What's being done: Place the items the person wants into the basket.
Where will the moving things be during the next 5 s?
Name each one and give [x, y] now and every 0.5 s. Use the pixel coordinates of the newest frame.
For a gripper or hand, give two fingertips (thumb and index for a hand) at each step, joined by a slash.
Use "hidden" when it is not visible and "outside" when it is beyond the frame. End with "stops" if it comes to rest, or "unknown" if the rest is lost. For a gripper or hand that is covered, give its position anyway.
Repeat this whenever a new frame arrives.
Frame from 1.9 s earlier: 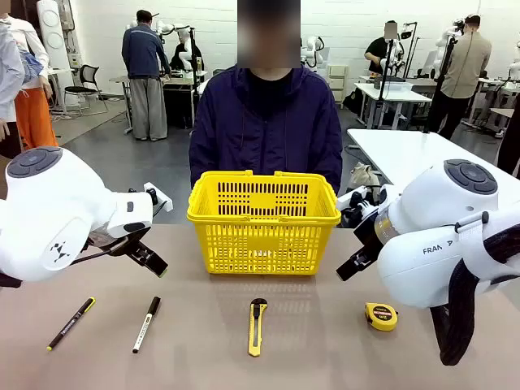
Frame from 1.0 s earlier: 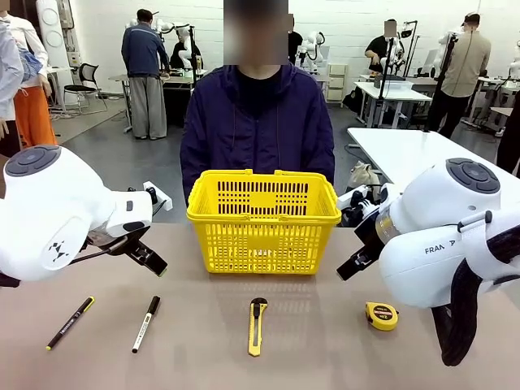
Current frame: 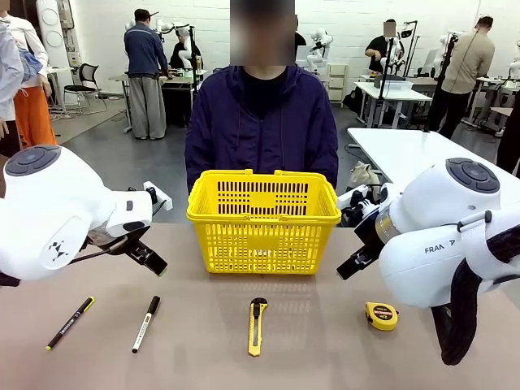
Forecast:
hand on the right: outside outside outside outside outside outside outside outside [352, 134]/[370, 130] [360, 207]/[375, 222] [358, 235]/[371, 255]
robot's left gripper: [163, 271]/[138, 252] [131, 231]/[102, 209] [111, 204]/[79, 177] [113, 207]/[81, 181] [72, 185]/[54, 173] outside outside outside stops
robot's right gripper: [369, 256]/[342, 274] [416, 211]/[383, 231] [459, 196]/[420, 224] [461, 195]/[422, 223] [490, 202]/[461, 212] outside outside outside outside stops

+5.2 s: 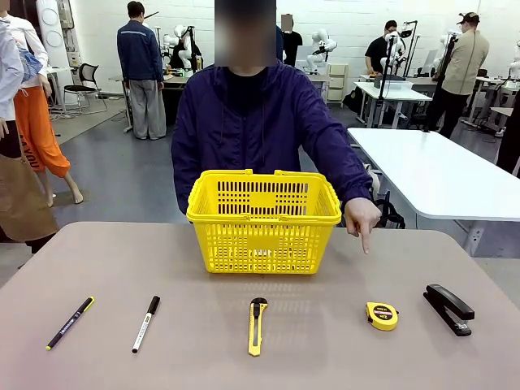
yellow tape measure: [382, 316] [382, 316] [382, 316] [382, 316] [382, 316] [382, 316] [382, 316] [382, 316] [383, 316] [387, 301] [393, 266]
hand on the right: [355, 235]/[366, 253] [356, 232]/[368, 252] [356, 233]/[368, 252] [358, 236]/[371, 254] [358, 237]/[371, 255] [359, 237]/[371, 255] [350, 234]/[358, 241] outside outside outside outside
robot's right gripper: outside [516, 249]/[483, 236] [422, 271]/[379, 262] [414, 270]/[372, 263] [414, 269]/[372, 262] [410, 282]/[369, 276] [406, 308]/[366, 302] [402, 314]/[363, 308] [384, 319]/[378, 319] [395, 316]/[370, 313] [415, 247]/[382, 242]

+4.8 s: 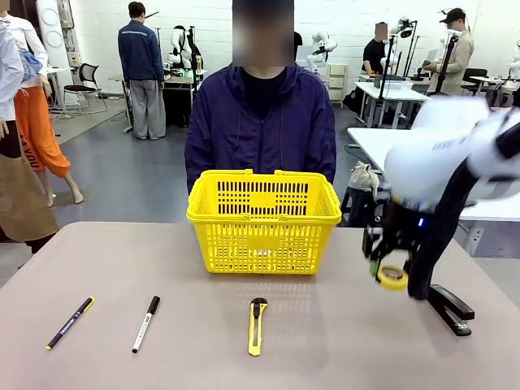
yellow tape measure: [392, 278] [394, 249] [397, 220] [373, 196] [311, 178] [289, 197] [288, 214] [288, 217] [286, 227] [283, 242] [281, 257]
robot's right gripper: [403, 283]/[374, 279] [414, 207]/[379, 203] [413, 206]/[378, 201] [410, 204]/[375, 199] [319, 178]/[292, 173] [301, 199]/[278, 197] [302, 217]/[279, 217] [304, 221]/[280, 221] [308, 218]/[276, 219] [307, 200]/[273, 198] [378, 159]/[334, 152]

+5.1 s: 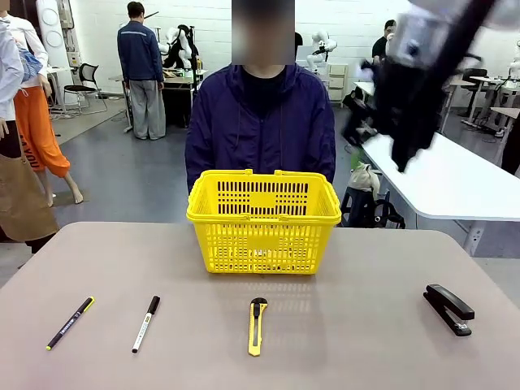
hand on the left: outside outside outside outside outside outside outside outside outside [186, 195]/[179, 203] [135, 206]/[121, 217]
robot's right gripper: [400, 174]/[354, 170] [433, 226]/[390, 228] [432, 227]/[389, 229] [432, 227]/[389, 229] [432, 226]/[390, 227] [506, 191]/[475, 181] outside outside outside stops

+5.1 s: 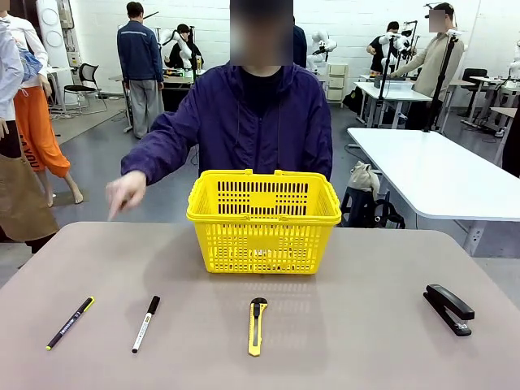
hand on the left: [125, 208]/[109, 219] [118, 242]/[101, 260] [115, 246]/[97, 263] [115, 248]/[97, 266] [116, 245]/[100, 261] [124, 240]/[107, 255] [127, 236]/[111, 251] [129, 234]/[112, 249] stops
robot's left gripper: outside outside outside [42, 254]/[11, 236] [67, 266]/[37, 251] [70, 268]/[41, 253] [72, 272]/[42, 257] [86, 294]/[58, 279] [94, 305]/[67, 291] [98, 313]/[71, 298] [96, 313]/[78, 304]

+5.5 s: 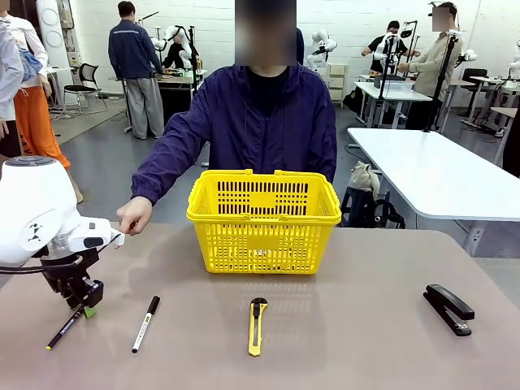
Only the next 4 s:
black and yellow highlighter pen: [71, 323] [61, 305] [52, 287] [41, 248] [34, 207] [34, 208] [44, 205] [124, 182] [202, 158]
hand on the left: [132, 233]/[115, 248] [146, 223]/[133, 234] [160, 214]/[150, 221] [168, 208]/[161, 213] outside outside outside outside outside
robot's left gripper: [91, 312]/[80, 307] [86, 311]/[82, 310] [80, 308]/[77, 306] [61, 227]/[57, 224] [62, 202]/[58, 199] [62, 201]/[57, 199] [64, 201]/[60, 199] [161, 169]/[158, 166] [232, 165]/[230, 162]

